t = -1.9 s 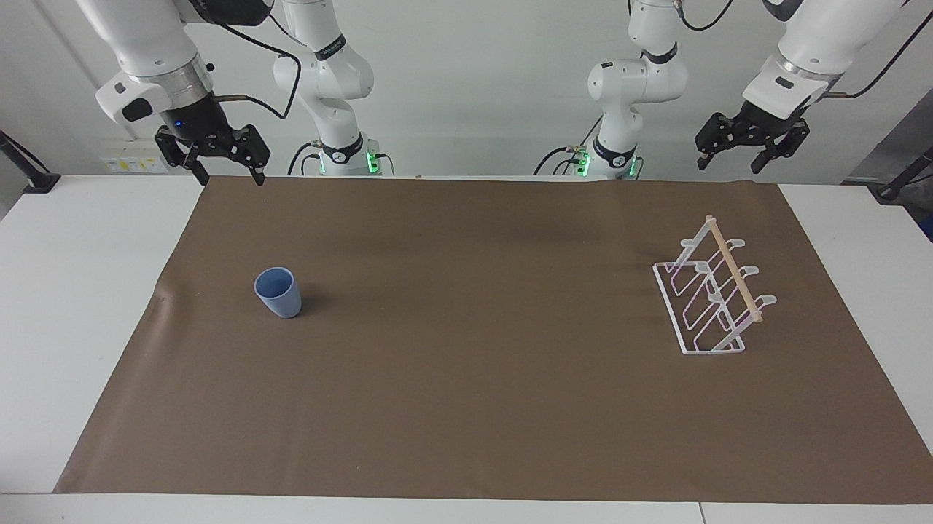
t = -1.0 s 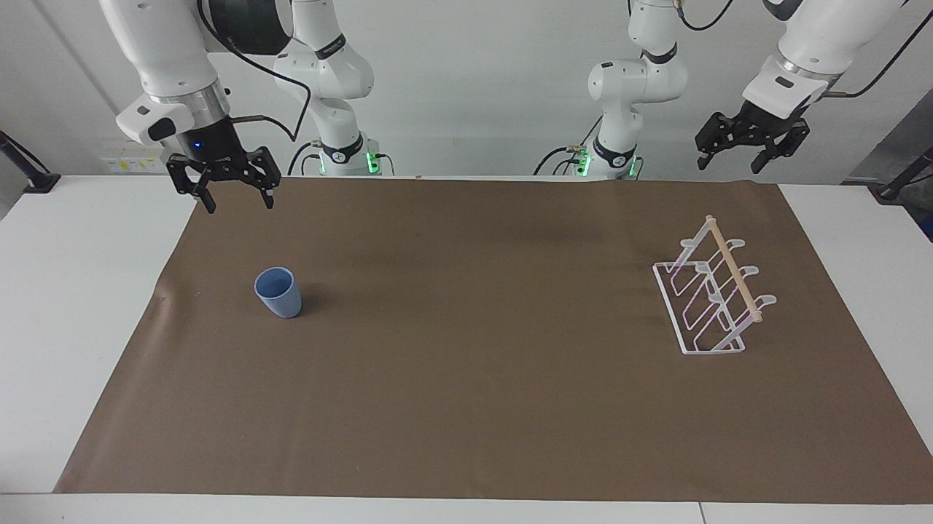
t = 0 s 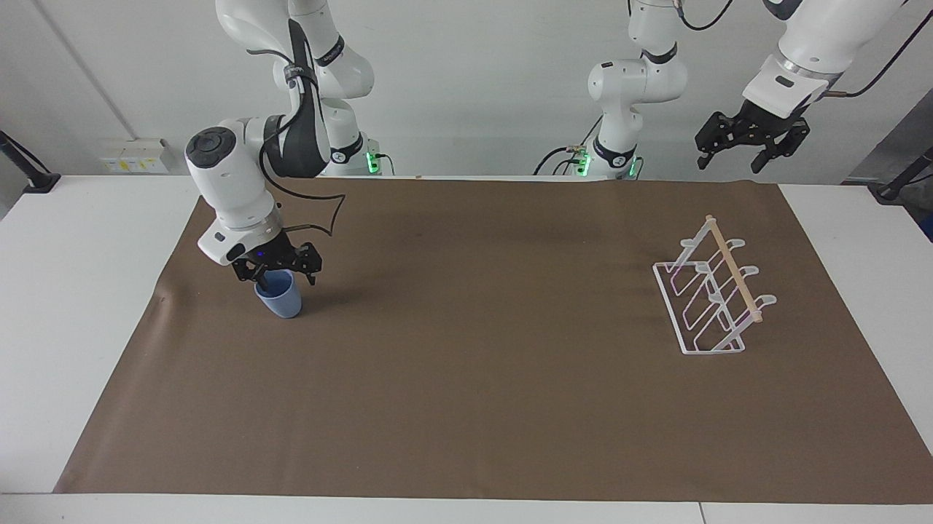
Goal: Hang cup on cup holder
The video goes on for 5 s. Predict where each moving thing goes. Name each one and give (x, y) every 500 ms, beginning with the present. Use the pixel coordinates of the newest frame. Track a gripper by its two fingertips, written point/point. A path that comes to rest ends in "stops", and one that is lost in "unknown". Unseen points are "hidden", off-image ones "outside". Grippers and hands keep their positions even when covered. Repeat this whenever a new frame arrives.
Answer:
blue plastic cup: (278, 293) (278, 293) (278, 293) (281, 294) (276, 286) (276, 235) (304, 198) (380, 190) (473, 163) (493, 159) (514, 146)
robot's left gripper: (706, 164)/(757, 168) (706, 164)/(757, 167) (706, 164)/(757, 167) (706, 164)/(757, 167) (706, 164)/(757, 167) (705, 163)/(756, 167) (703, 165)/(753, 167) (683, 166)/(718, 159) (664, 177)/(674, 157) (659, 178)/(650, 153) (621, 172)/(615, 148)
robot's right gripper: (268, 288)/(311, 283) (271, 289)/(314, 286) (277, 291)/(318, 288) (295, 293)/(305, 292) (297, 288)/(300, 287) (270, 222)/(273, 222) (311, 189)/(314, 188) (392, 174)/(395, 173) (485, 146)/(487, 144) (502, 140)/(504, 138) (522, 126)/(525, 124)

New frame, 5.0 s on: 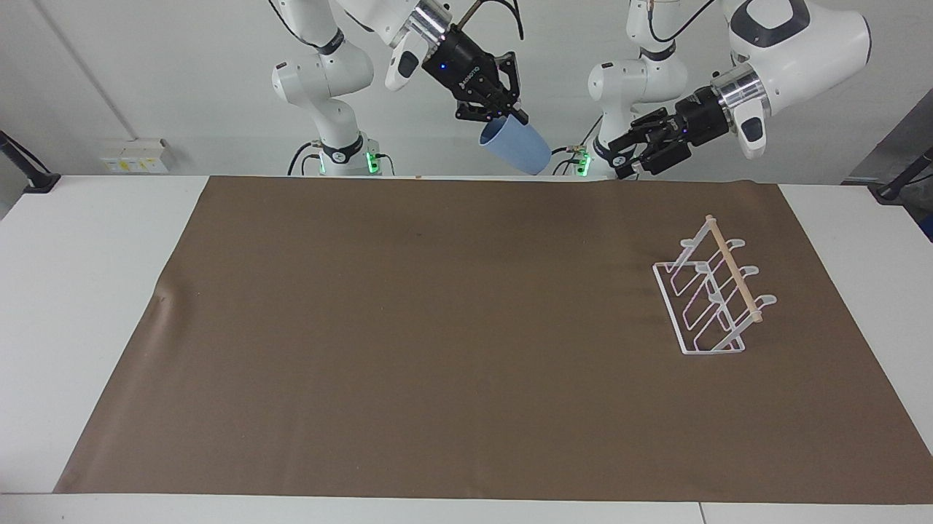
blue plastic cup: (516, 146) (545, 142) (552, 141) (554, 140) (553, 138) (553, 138) (558, 140) (580, 157) (615, 181) (661, 207) (699, 230)
robot's left gripper: (618, 172)/(612, 148) (591, 172)/(585, 145) (580, 168)/(576, 140) (569, 163)/(568, 135) (565, 162)/(564, 137) (563, 161)/(563, 140) (568, 164)/(568, 143) (589, 179)/(590, 158) (628, 198)/(632, 178) (679, 220)/(685, 199) (720, 233)/(730, 212)
robot's right gripper: (525, 124)/(527, 122) (556, 120)/(558, 118) (561, 122)/(563, 119) (562, 120)/(565, 118) (563, 120)/(565, 118) (563, 120)/(565, 118) (558, 124)/(571, 113) (535, 136)/(574, 99) (463, 181)/(501, 148) (389, 184)/(432, 164) (314, 181)/(363, 173)

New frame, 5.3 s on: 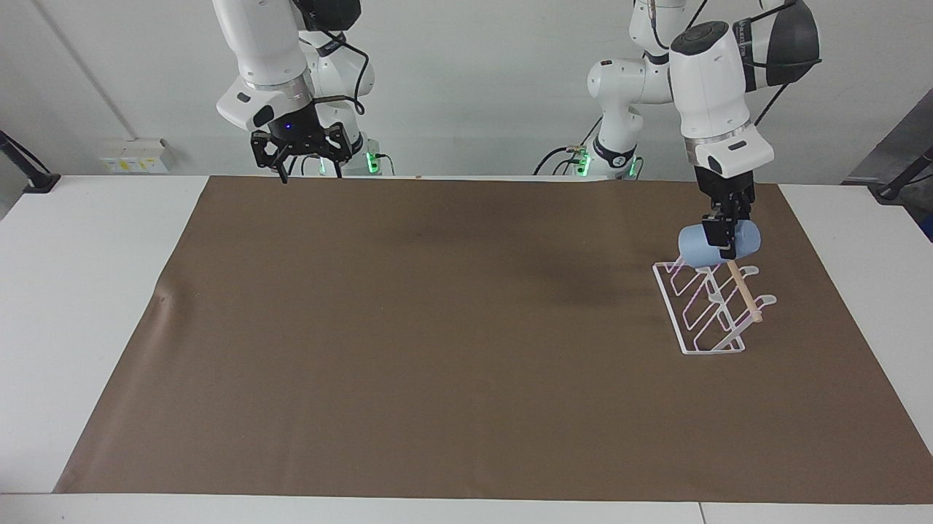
blue plastic cup: (719, 242) (733, 263) (738, 274) (735, 278) (731, 281) (721, 291) (706, 306) stops
robot's left gripper: (730, 254)/(745, 231) (745, 279)/(760, 252) (759, 287)/(773, 259) (748, 292)/(760, 265) (745, 294)/(757, 267) (740, 296)/(752, 270) (734, 298)/(751, 263) (735, 302)/(752, 269) (709, 302)/(728, 271) (693, 265)/(733, 244) (686, 241)/(735, 235)
robot's right gripper: (289, 180)/(340, 175) (276, 180)/(326, 177) (275, 181)/(326, 178) (277, 178)/(326, 180) (272, 178)/(321, 181) (247, 179)/(297, 179) (235, 181)/(284, 182) (236, 182)/(285, 182) (228, 182)/(277, 182) stops

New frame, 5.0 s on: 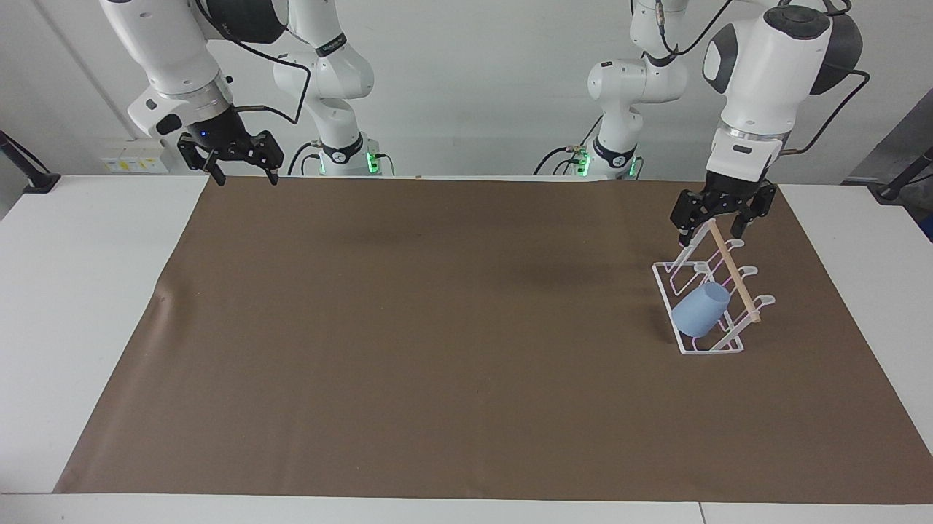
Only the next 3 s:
robot's left gripper: (686, 243)/(735, 236) (689, 216)/(741, 214) (694, 201)/(745, 203) (707, 199)/(758, 200) stops

